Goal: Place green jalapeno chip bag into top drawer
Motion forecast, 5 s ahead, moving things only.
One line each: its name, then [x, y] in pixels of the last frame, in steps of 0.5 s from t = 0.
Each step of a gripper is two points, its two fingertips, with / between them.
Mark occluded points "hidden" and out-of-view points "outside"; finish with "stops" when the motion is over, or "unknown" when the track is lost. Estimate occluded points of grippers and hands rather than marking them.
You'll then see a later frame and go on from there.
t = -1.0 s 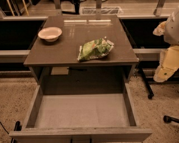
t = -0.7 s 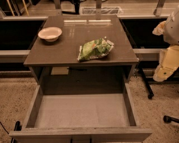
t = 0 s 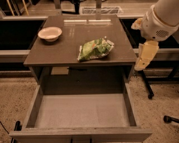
green jalapeno chip bag: [95, 50] [95, 50] [94, 51] [93, 52] [95, 53] [104, 57] [109, 66] [108, 76] [101, 87] [95, 96] [93, 97]
robot gripper with yellow fingers: [132, 27]/[137, 69] [108, 29]/[112, 66] [97, 43]/[100, 67] [93, 51]/[94, 62] [95, 48]/[95, 53] [106, 48]/[106, 54] [111, 56]/[111, 63] [109, 66]/[110, 72] [102, 79]/[102, 84] [95, 90]/[95, 94] [94, 92]/[93, 95]

